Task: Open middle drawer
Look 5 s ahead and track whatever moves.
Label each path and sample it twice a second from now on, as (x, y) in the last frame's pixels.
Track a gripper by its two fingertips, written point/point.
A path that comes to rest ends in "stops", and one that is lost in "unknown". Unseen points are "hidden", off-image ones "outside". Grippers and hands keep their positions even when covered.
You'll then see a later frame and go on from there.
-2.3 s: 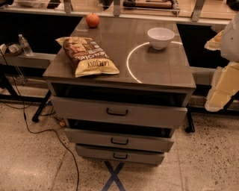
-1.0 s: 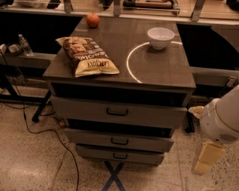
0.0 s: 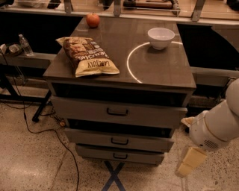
gray drawer with black handle: (119, 136) (119, 136) (119, 136) (119, 136) (119, 136) (119, 136) (119, 136) (119, 136) (119, 136) (119, 138) (119, 141)
robot gripper: (182, 121)/(179, 175) (170, 127)/(165, 175) (158, 133)/(150, 175) (154, 136)/(144, 177) (149, 140)/(138, 179) (144, 138)/(132, 174) (141, 135)/(129, 169) (139, 131)/(127, 163) (137, 129)/(126, 158) (137, 136)/(131, 152) (138, 143)/(134, 154)

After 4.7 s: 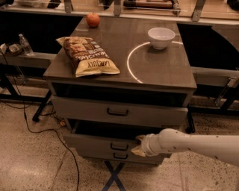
gray drawer with black handle: (119, 138) (118, 142) (118, 145) (118, 145) (118, 145) (118, 145) (118, 145) (118, 146) (117, 148) (117, 150) (116, 152)
robot gripper: (137, 138)/(132, 151) (139, 145)/(135, 155) (140, 153)/(138, 160) (138, 147)/(137, 151) (136, 140)/(135, 142) (132, 143)/(132, 145) (128, 145)/(128, 147) (130, 149)/(130, 151) (133, 154)/(133, 156) (135, 159)/(135, 161) (137, 163)/(137, 166)

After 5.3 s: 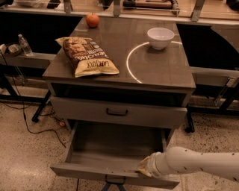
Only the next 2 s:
robot gripper: (139, 167)/(138, 169) (143, 158)/(142, 161) (146, 150)/(146, 153) (163, 141)/(162, 144) (180, 132)/(179, 135)

